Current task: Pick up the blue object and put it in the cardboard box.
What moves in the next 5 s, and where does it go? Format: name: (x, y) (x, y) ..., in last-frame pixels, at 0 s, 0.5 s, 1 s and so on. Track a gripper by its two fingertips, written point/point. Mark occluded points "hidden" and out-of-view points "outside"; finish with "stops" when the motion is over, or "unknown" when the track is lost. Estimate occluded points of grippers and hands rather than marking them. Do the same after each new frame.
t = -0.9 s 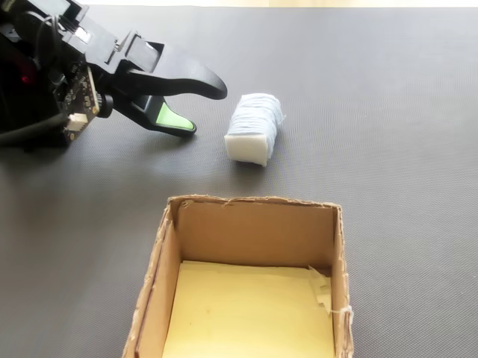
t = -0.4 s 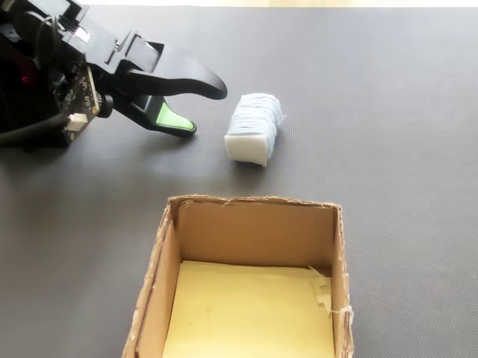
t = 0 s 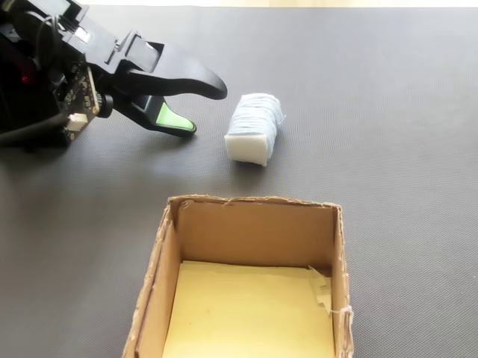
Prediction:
black robot gripper: (224, 93)/(194, 130) (224, 93)/(194, 130) (224, 93)/(194, 130) (224, 93)/(194, 130) (225, 93)/(194, 131) (227, 92)/(195, 132) (236, 85)/(198, 125) (252, 87)/(203, 117) (276, 116)/(221, 130) (282, 130)/(230, 137) (277, 119)/(235, 136)

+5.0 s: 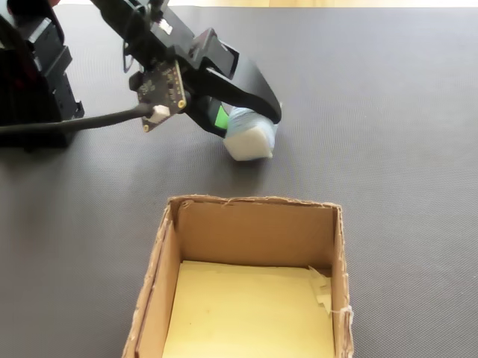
light blue yarn-wrapped foam block: (253, 127) (207, 113) (231, 80) (248, 109) (257, 222) (266, 335) (268, 345) (269, 349) stops
black robot gripper: (277, 119)/(235, 136) (229, 101)/(196, 124) (251, 69)/(220, 95) (266, 104)/(230, 128) (261, 145)/(239, 169) (256, 186)/(249, 211) (287, 87)/(273, 131) (290, 20)/(269, 71) (261, 40)/(234, 83) (237, 76)/(208, 113) (226, 90)/(196, 125)

